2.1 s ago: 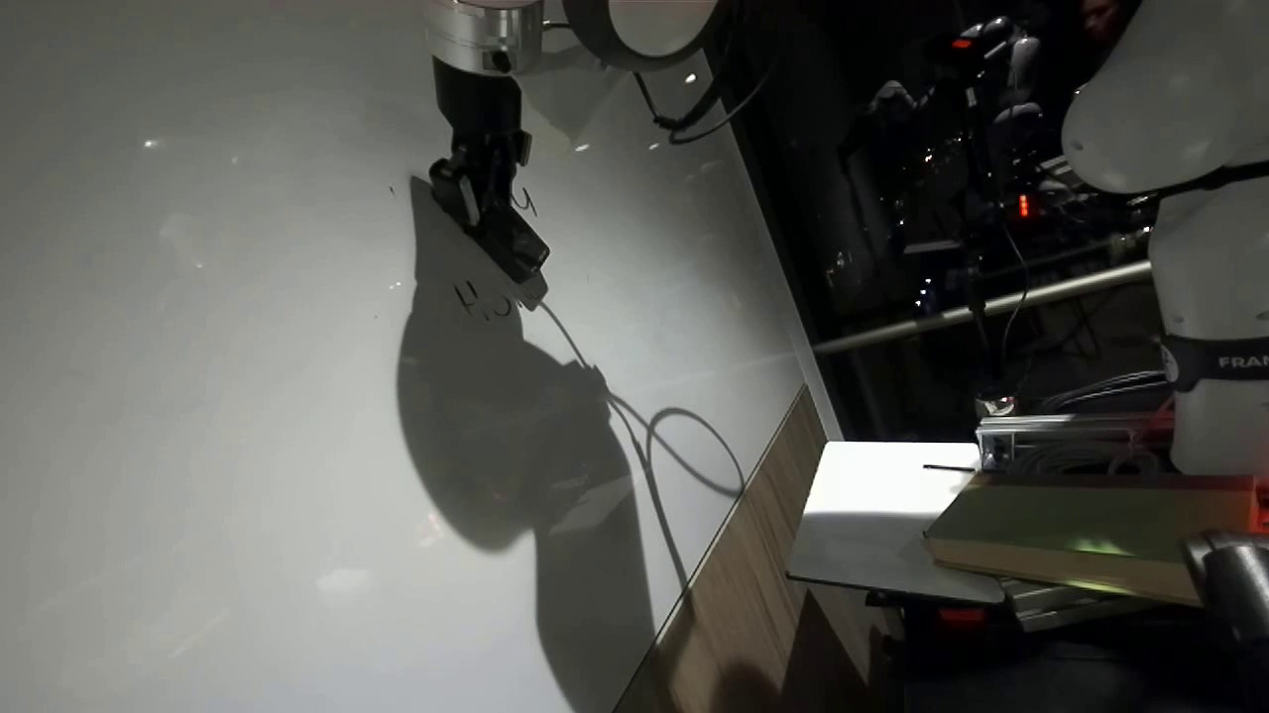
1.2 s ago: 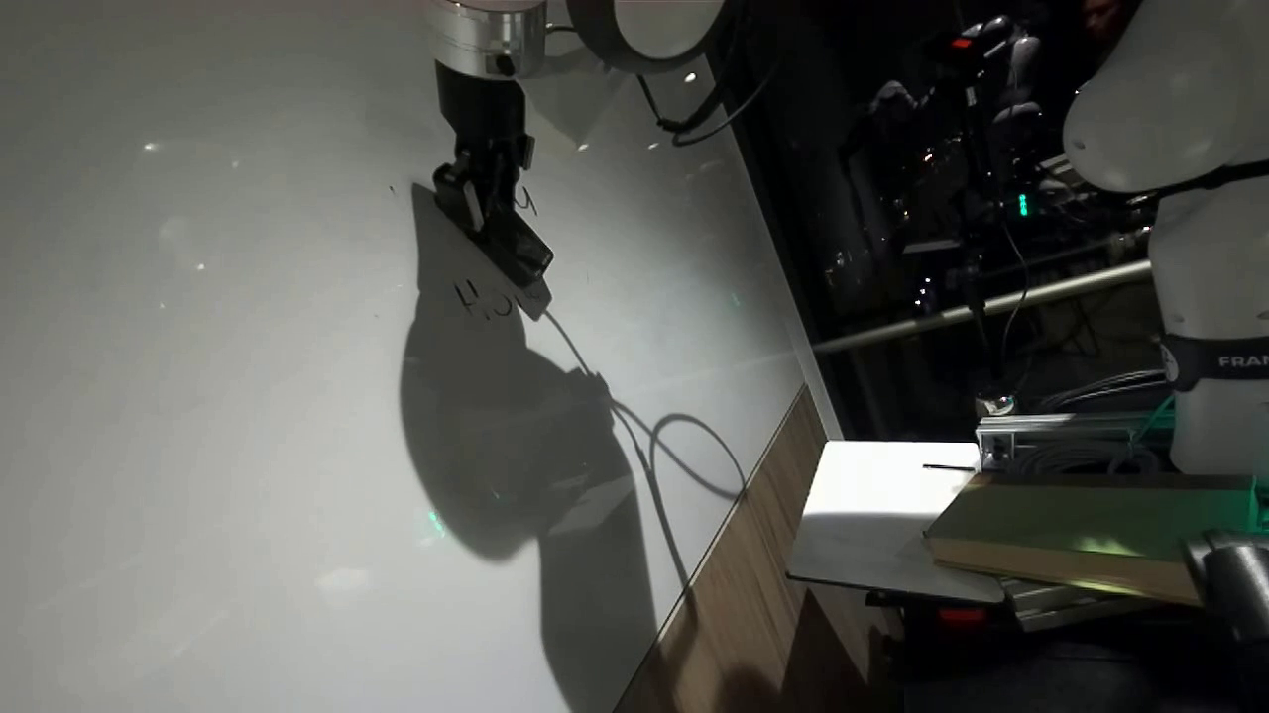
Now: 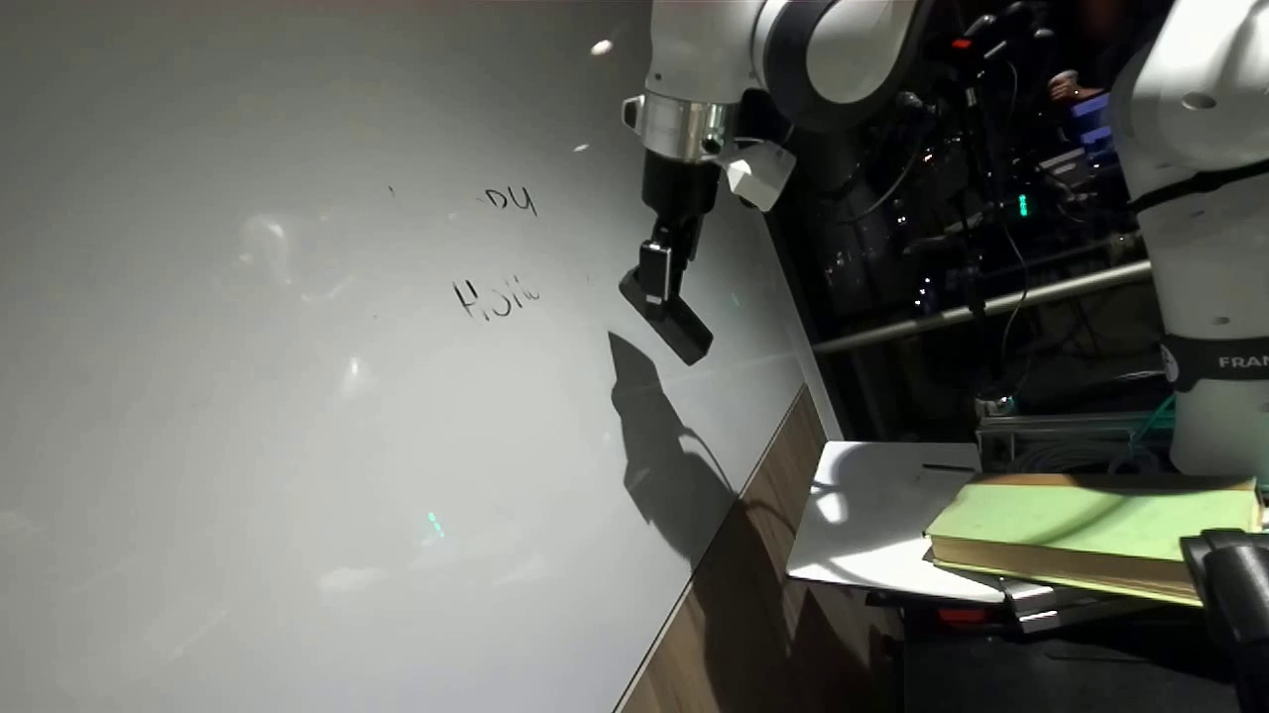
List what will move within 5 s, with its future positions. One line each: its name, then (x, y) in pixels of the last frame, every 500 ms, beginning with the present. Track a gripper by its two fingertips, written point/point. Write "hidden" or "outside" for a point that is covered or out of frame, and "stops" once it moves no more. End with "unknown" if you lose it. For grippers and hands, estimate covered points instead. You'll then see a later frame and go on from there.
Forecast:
black whiteboard eraser: (664, 315) (598, 275) (564, 236) (536, 192) (509, 162) (524, 218) (550, 277) (573, 321) (565, 317) (529, 278) (494, 240)
gripper: (668, 298)/(656, 317) (600, 251)/(582, 267) (569, 234)/(549, 249) (546, 168)/(524, 181) (520, 143)/(495, 155) (526, 202)/(503, 216) (562, 259)/(542, 276) (584, 306)/(566, 325) (584, 320)/(565, 339) (554, 285)/(533, 303) (505, 219)/(478, 232)

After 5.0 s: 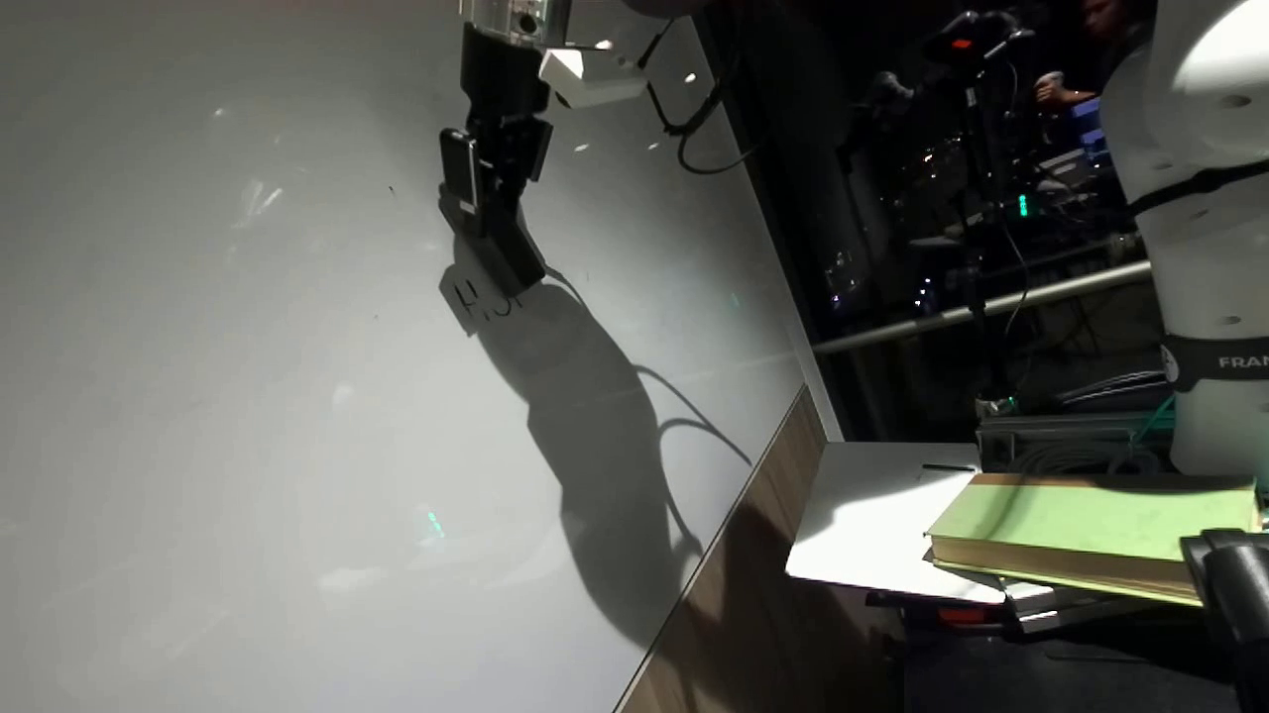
black whiteboard eraser: (494, 240) (514, 294) (555, 366) (555, 365) (489, 267) (455, 274) (465, 299) (505, 310) (560, 304) (557, 265) (504, 151)
gripper: (505, 219)/(478, 232) (524, 271)/(500, 289) (569, 348)/(548, 370) (571, 349)/(550, 371) (507, 247)/(478, 264) (453, 228)/(418, 244) (480, 288)/(451, 310) (515, 288)/(489, 309) (574, 285)/(552, 305) (585, 276)/(565, 296) (520, 134)/(492, 147)

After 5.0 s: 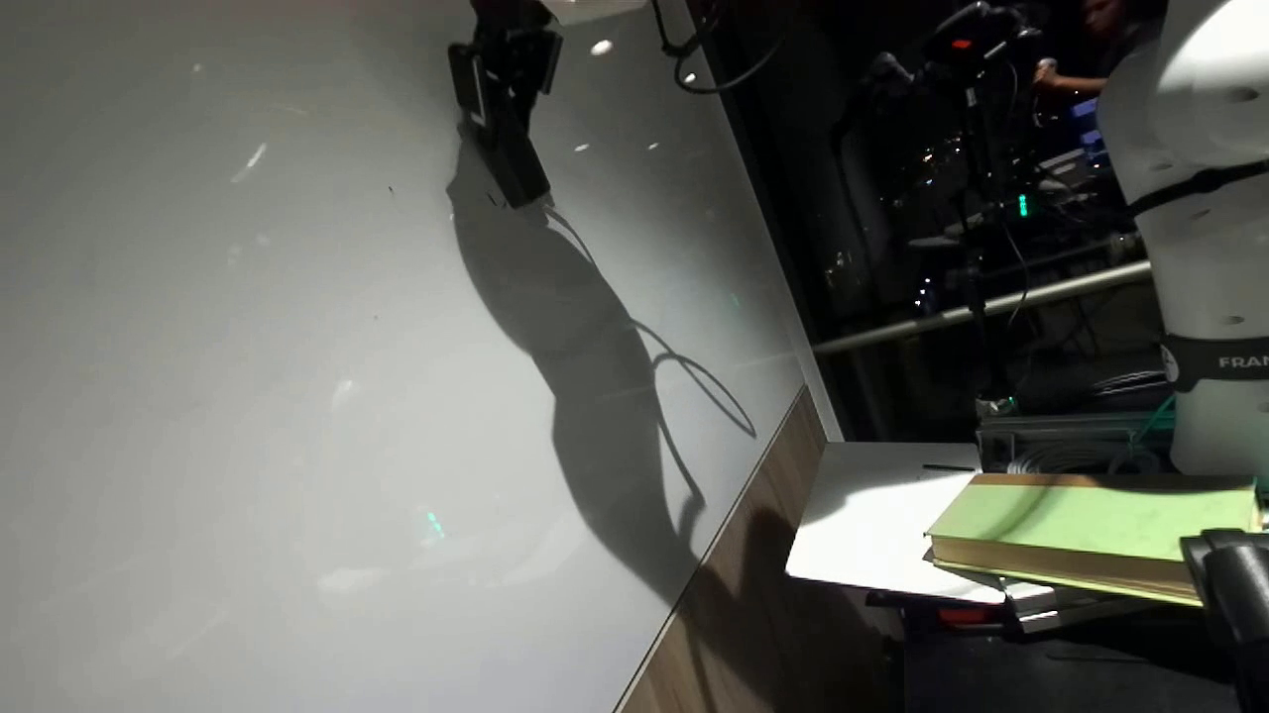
black whiteboard eraser: (504, 151) (448, 155) (449, 186) (491, 188) (568, 217) (644, 286) (724, 361) (805, 435) (847, 471) (854, 474) (859, 479)
gripper: (520, 134)/(492, 147) (447, 131)/(413, 146) (453, 164)/(422, 182) (502, 163)/(474, 181) (581, 186)/(559, 204) (645, 277)/(627, 298) (727, 344)/(717, 369) (801, 429)/(798, 458) (833, 451)/(833, 479) (839, 457)/(838, 485) (846, 460)/(843, 500)

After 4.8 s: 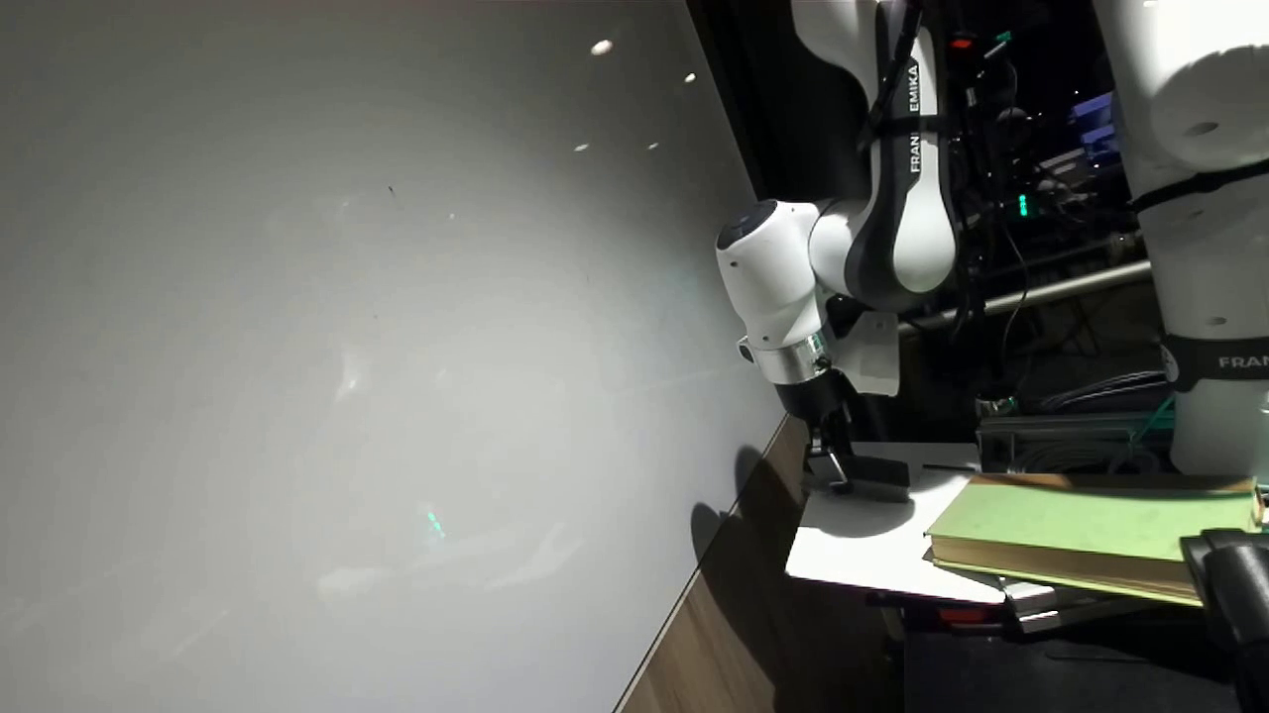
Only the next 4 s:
gripper: (843, 458)/(842, 489) (833, 460)/(826, 505) (777, 446)/(767, 487) (755, 355)/(747, 391) (756, 251)/(752, 275) (765, 237)/(769, 251) (794, 231)/(806, 246) stops

